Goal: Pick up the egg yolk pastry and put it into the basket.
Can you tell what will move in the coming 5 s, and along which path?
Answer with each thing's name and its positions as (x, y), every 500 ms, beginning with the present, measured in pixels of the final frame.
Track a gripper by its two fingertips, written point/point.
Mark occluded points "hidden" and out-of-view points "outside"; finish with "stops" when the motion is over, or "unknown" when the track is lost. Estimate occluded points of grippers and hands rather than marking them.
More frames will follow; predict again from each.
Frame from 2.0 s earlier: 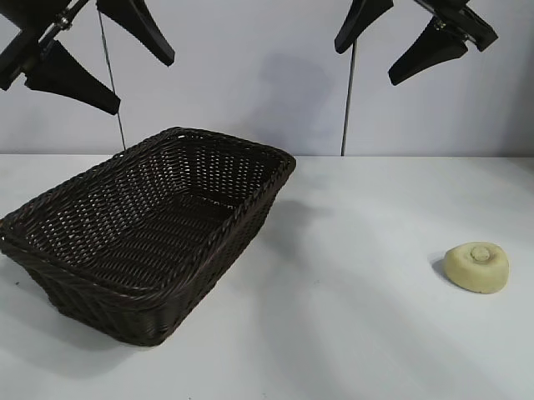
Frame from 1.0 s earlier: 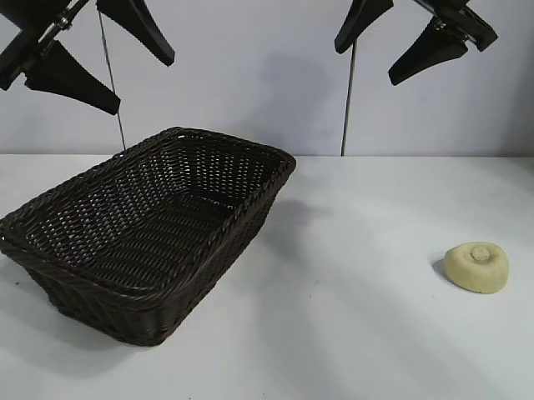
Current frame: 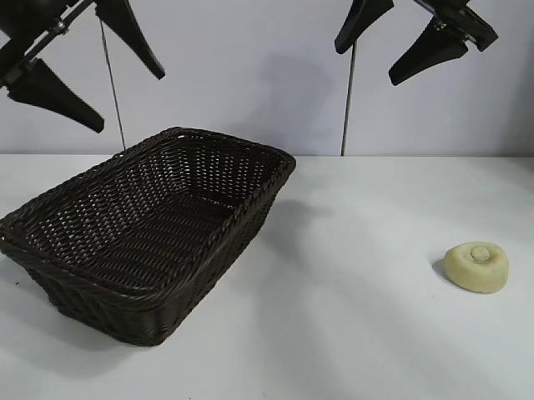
dark brown wicker basket: (148, 233) (148, 233) (148, 233) (148, 233) (148, 233) (148, 233) (148, 233) (156, 234) (165, 236) (186, 223) (179, 198)
left gripper: (101, 128)/(162, 76) (39, 163)/(115, 116) (2, 214)/(85, 165) (2, 287)/(78, 225) (18, 304)/(88, 241) (36, 320)/(100, 254) (53, 335)/(111, 268) (61, 322)/(104, 272) (68, 307)/(96, 275) (83, 276)/(102, 255) (58, 232)/(74, 218)

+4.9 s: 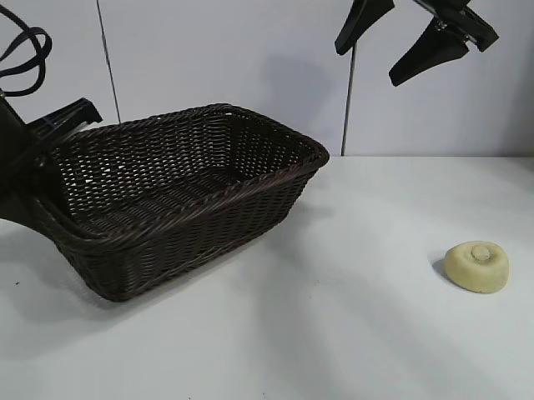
dark brown wicker basket: (174, 198) (196, 198) (220, 204) (225, 215) (226, 228) (228, 240) stops
left gripper: (58, 239)/(73, 222) (56, 211)/(78, 207) (81, 202)/(108, 203) (88, 209)/(121, 210) (92, 219)/(131, 218) (95, 228)/(141, 225) (67, 206)/(133, 187) (60, 159)/(130, 131) (97, 143)/(160, 91) (115, 131)/(173, 69) (127, 126)/(183, 64)

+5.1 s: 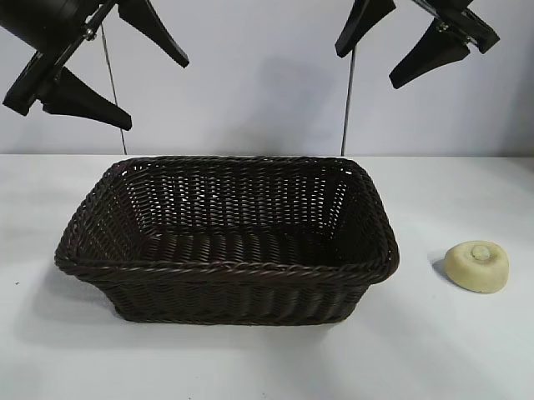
pale yellow egg yolk pastry: (476, 267) (476, 267) (476, 267) (476, 267) (476, 267) (476, 267) (476, 267) (477, 267) (478, 268) (473, 248) (471, 145)
right gripper: (339, 54)/(393, 85) (394, 59)/(450, 86) (450, 65)/(508, 88) (476, 121)/(532, 141) (481, 180)/(532, 200) (466, 204)/(527, 223) (456, 230)/(517, 250) (452, 249)/(510, 266) (458, 259)/(507, 269) (464, 244)/(489, 241) (462, 141)/(486, 135)

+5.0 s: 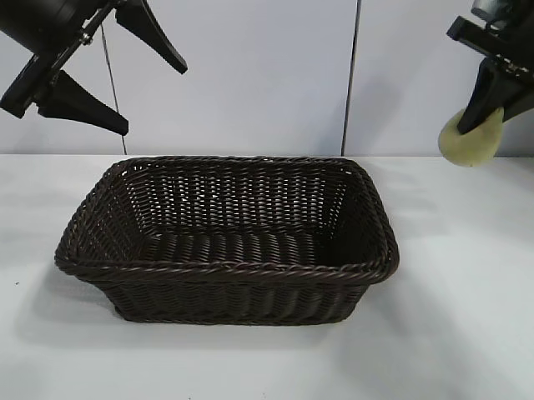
pale yellow egg yolk pastry: (471, 136) (429, 126) (343, 139) (297, 164) (272, 189) (270, 214) (269, 239) stops
right gripper: (461, 132)/(486, 126) (419, 121)/(447, 113) (335, 135)/(362, 125) (290, 160)/(315, 150) (261, 174)/(292, 167) (248, 174)/(292, 177) (235, 175)/(293, 187) (279, 112)/(335, 136) (358, 47)/(411, 77) (367, 92)/(423, 119) (368, 92)/(424, 120)

